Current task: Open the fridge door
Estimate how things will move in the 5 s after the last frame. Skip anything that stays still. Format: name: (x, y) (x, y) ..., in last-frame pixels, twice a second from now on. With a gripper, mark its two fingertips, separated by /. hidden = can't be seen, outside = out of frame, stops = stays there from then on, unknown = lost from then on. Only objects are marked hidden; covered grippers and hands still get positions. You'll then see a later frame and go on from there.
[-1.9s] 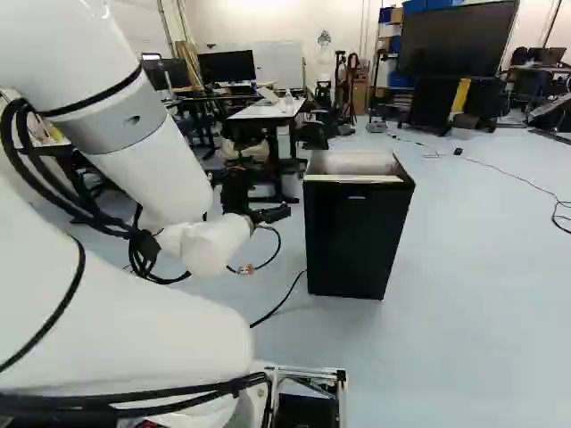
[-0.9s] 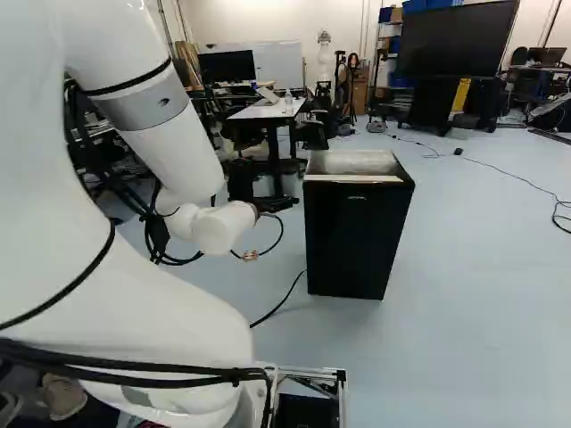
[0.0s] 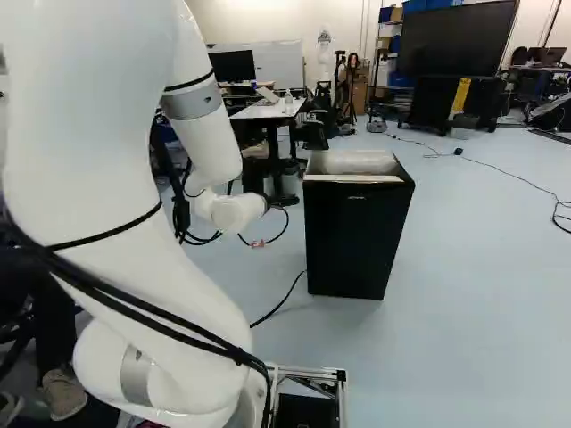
robot's right gripper: (259, 196)/(293, 198) (268, 200)/(300, 204) (277, 205)/(308, 212) (285, 203)/(314, 211) (292, 196)/(320, 206) (295, 193)/(321, 206) (293, 191)/(318, 205) (291, 186)/(314, 202) (289, 184)/(309, 201) (286, 183)/(304, 202) (292, 178)/(308, 199)

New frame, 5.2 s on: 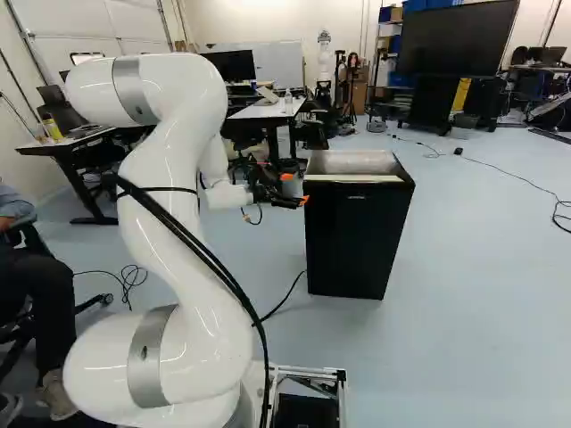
black mini fridge door: (354, 237) (354, 237) (354, 237) (354, 237) (354, 237) (354, 237) (354, 239) (354, 241) (355, 244) (356, 247) (357, 250)
robot's right gripper: (293, 178)/(310, 199) (293, 181)/(311, 195) (294, 181)/(312, 195) (300, 182)/(318, 196) (301, 182)/(318, 197) (300, 182)/(317, 196) (303, 181)/(321, 196) (307, 187)/(325, 202) (308, 190)/(325, 205) (313, 196)/(328, 215) (319, 205)/(329, 227)

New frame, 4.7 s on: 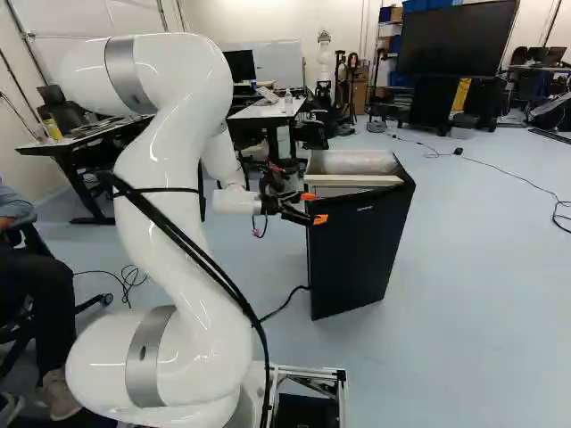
black mini fridge door: (356, 248) (357, 251) (360, 255) (362, 258) (363, 259) (364, 260) (366, 263) (368, 265) (370, 267) (372, 270) (373, 271)
robot's right gripper: (316, 199)/(328, 219) (321, 209)/(329, 232) (326, 215)/(329, 241) (329, 218)/(327, 246) (332, 214)/(329, 241) (331, 217)/(327, 244) (338, 216)/(334, 244) (355, 219)/(347, 248) (368, 221)/(357, 250) (364, 226)/(354, 256) (346, 231)/(340, 261)

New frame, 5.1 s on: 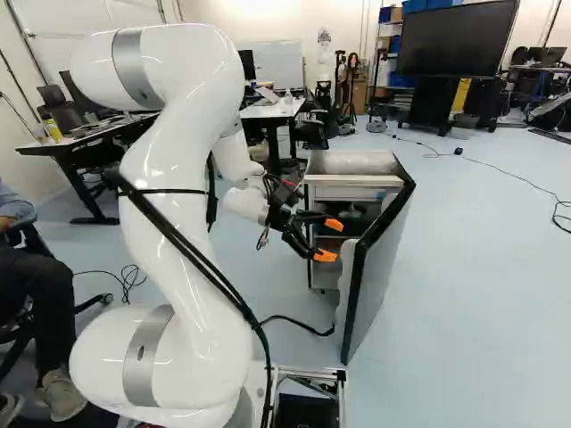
black mini fridge door: (373, 271) (373, 271) (373, 271) (373, 271) (375, 272) (378, 274) (381, 276) (384, 277) (393, 279) (405, 281) (414, 283)
robot's right gripper: (343, 230)/(336, 260) (329, 222)/(325, 250) (342, 216)/(336, 245) (360, 210)/(353, 239) (377, 207)/(370, 236) (389, 208)/(382, 237) (390, 200)/(389, 228) (393, 192)/(396, 221) (410, 195)/(412, 225) (422, 199)/(423, 231) (408, 198)/(414, 227)

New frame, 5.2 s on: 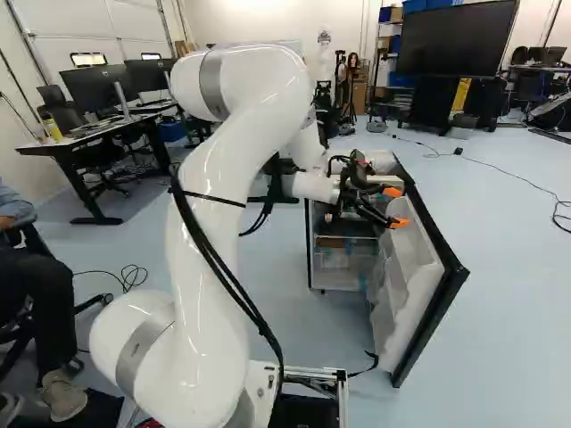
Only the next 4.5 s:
robot's right gripper: (401, 196)/(409, 224) (388, 195)/(403, 221) (386, 194)/(402, 219) (379, 188)/(397, 213) (364, 180)/(387, 203) (339, 174)/(368, 192) (306, 176)/(340, 188) (279, 184)/(315, 192) (259, 195)/(297, 198) (248, 202)/(287, 203)

